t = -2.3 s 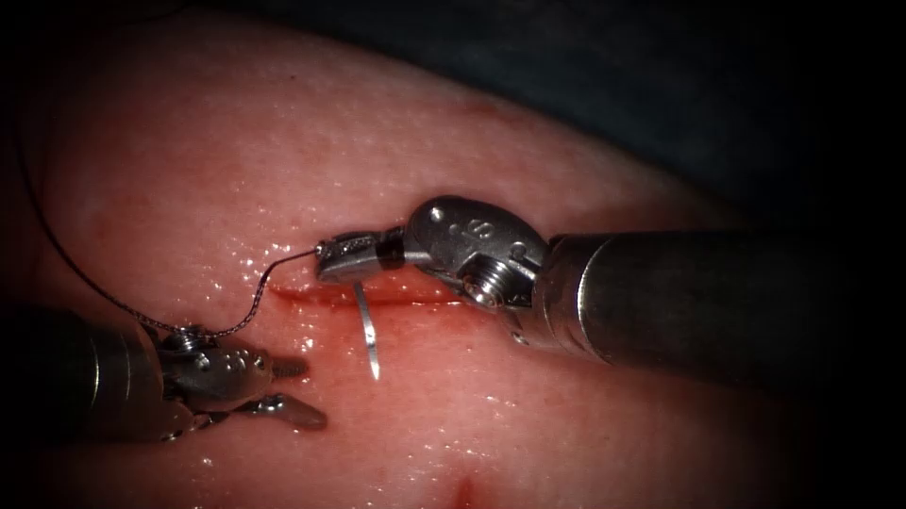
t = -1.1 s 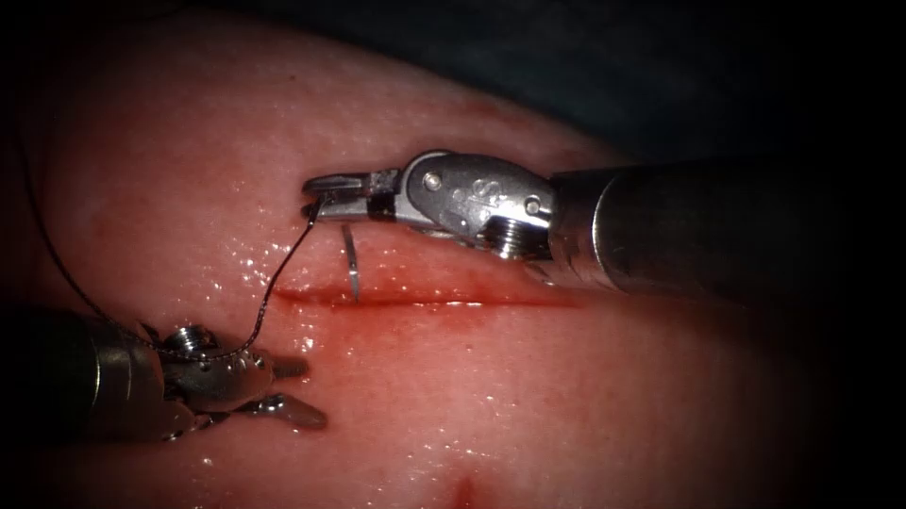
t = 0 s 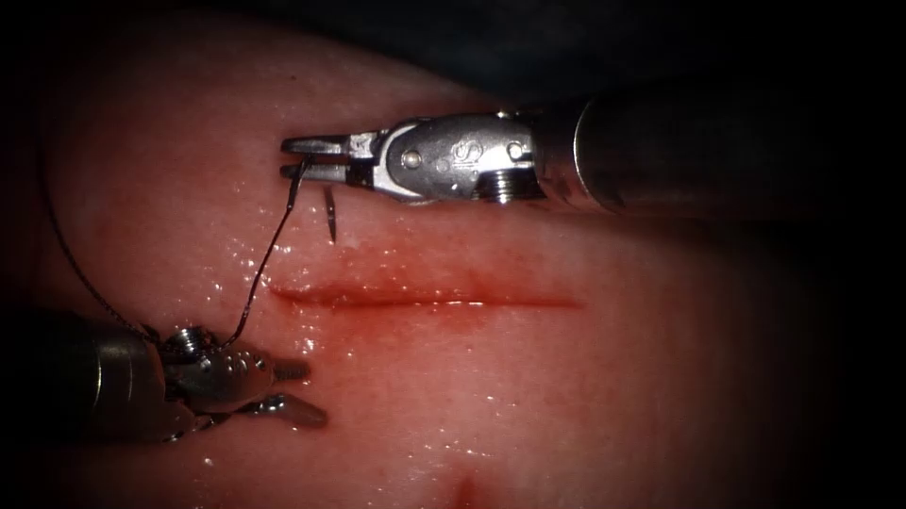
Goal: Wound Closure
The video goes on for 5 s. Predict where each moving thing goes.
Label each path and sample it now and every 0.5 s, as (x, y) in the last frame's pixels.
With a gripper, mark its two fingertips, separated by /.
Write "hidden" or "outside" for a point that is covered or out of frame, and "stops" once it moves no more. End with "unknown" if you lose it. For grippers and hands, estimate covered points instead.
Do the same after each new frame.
curved suture needle: (320, 189) (321, 224) (323, 258) (324, 293) (321, 314) (328, 332) (340, 346) (340, 313) (341, 285) (339, 278) (332, 282)
black suture thread: (142, 335) (146, 334) (151, 333) (156, 332) (153, 334) (190, 322) (198, 286) (162, 304) (132, 312) (136, 305) (142, 308)
left gripper: (310, 370)/(326, 420) (308, 371)/(324, 421) (305, 372)/(323, 422) (303, 373)/(321, 423) (300, 372)/(317, 423) (297, 370)/(313, 420) (296, 372)/(313, 421) (297, 369)/(314, 419) (300, 366)/(316, 415) (307, 361)/(323, 408) (305, 356)/(323, 402)
right gripper: (282, 146)/(282, 171) (286, 179)/(285, 204) (291, 213)/(288, 237) (296, 246)/(292, 270) (294, 269)/(289, 293) (307, 296)/(306, 320) (320, 325)/(326, 342) (327, 278)/(329, 328) (332, 229)/(328, 307) (309, 211)/(306, 289) (290, 240)/(291, 273)

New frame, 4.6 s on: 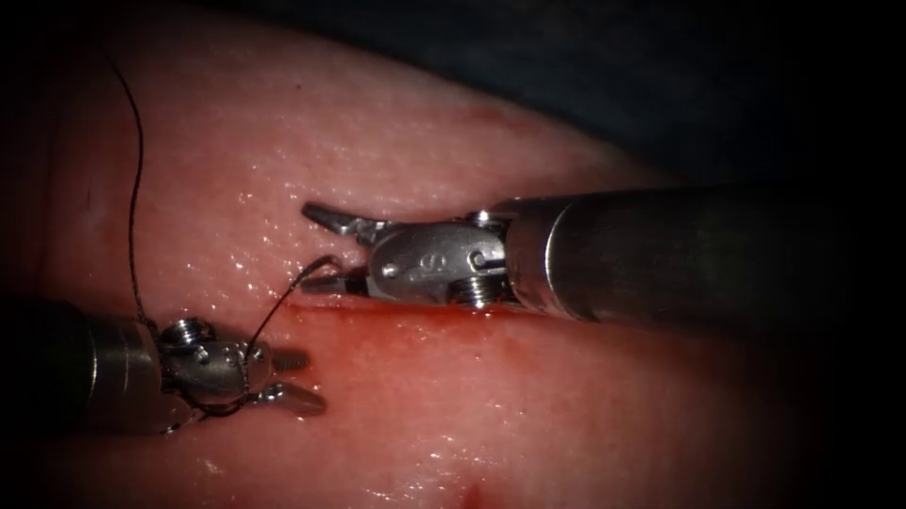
curved suture needle: (338, 277) (330, 283) (339, 270) (342, 255) (338, 242) (335, 246) (331, 249) (317, 274) (321, 281) (325, 288) (327, 293)
black suture thread: (137, 304) (143, 310) (142, 292) (139, 275) (141, 262) (180, 191) (217, 113) (245, 107) (226, 126) (206, 144) (196, 153)
left gripper: (309, 361)/(324, 407) (304, 355)/(323, 400) (315, 342)/(321, 362) (329, 345)/(329, 355) (331, 347)/(331, 357) (330, 348)/(330, 358) (324, 351)/(324, 362) (320, 353)/(320, 365) stops
right gripper: (303, 209)/(302, 287) (287, 247)/(289, 270) (297, 229)/(299, 253) (299, 209)/(300, 234) (296, 194)/(296, 218) (311, 173)/(304, 198) (307, 178)/(297, 198) (290, 209)/(279, 228) (296, 203)/(281, 234) (301, 196)/(283, 241) (304, 192)/(284, 244)

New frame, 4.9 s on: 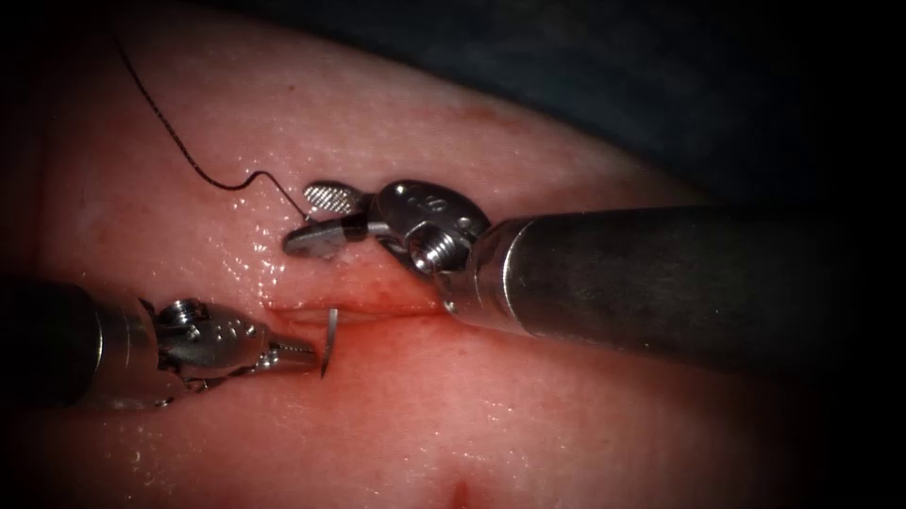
curved suture needle: (328, 294) (323, 288) (318, 283) (319, 304) (322, 327) (327, 331) (330, 329) (333, 327) (336, 319) stops
black suture thread: (191, 158) (217, 133) (244, 107) (226, 127) (212, 148) (259, 134) (273, 130) (287, 126) (326, 131) (330, 129) (308, 128)
left gripper: (317, 352)/(317, 363) (316, 353)/(316, 364) (316, 353)/(316, 365) (314, 353)/(314, 365) (311, 349)/(312, 367) (302, 336)/(310, 379) (317, 328)/(319, 393) (332, 320)/(329, 407) (349, 324)/(346, 378) (354, 326)/(356, 351) (351, 333)/(352, 358)
right gripper: (306, 191)/(285, 246) (298, 196)/(281, 234) (290, 201)/(278, 222) (287, 220)/(272, 240) (296, 231)/(276, 257) (353, 199)/(327, 235) (358, 199)/(333, 234) (364, 198)/(339, 234) (366, 200)/(340, 237) stops

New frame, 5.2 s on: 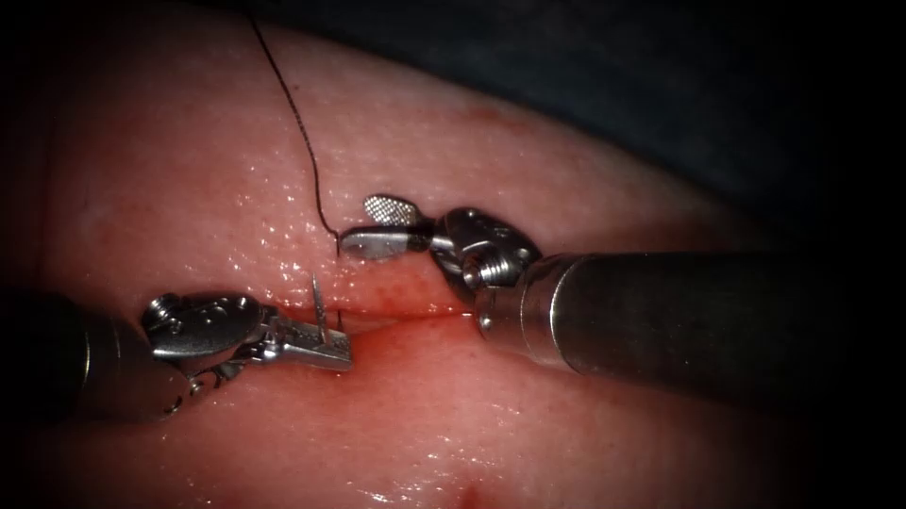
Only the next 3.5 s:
curved suture needle: (327, 321) (331, 322) (313, 284) (297, 189) (280, 114) (263, 116) stops
black suture thread: (302, 130) (328, 110) (317, 135) (322, 143) (318, 141) (307, 146) stops
left gripper: (348, 339)/(350, 363) (355, 341)/(354, 366) (332, 304)/(334, 336) (317, 216)/(322, 253) (301, 138)/(310, 178) (286, 140)/(295, 178) stops
right gripper: (365, 205)/(340, 243) (365, 206)/(340, 243) (379, 209)/(355, 249) (386, 212)/(362, 253) stops

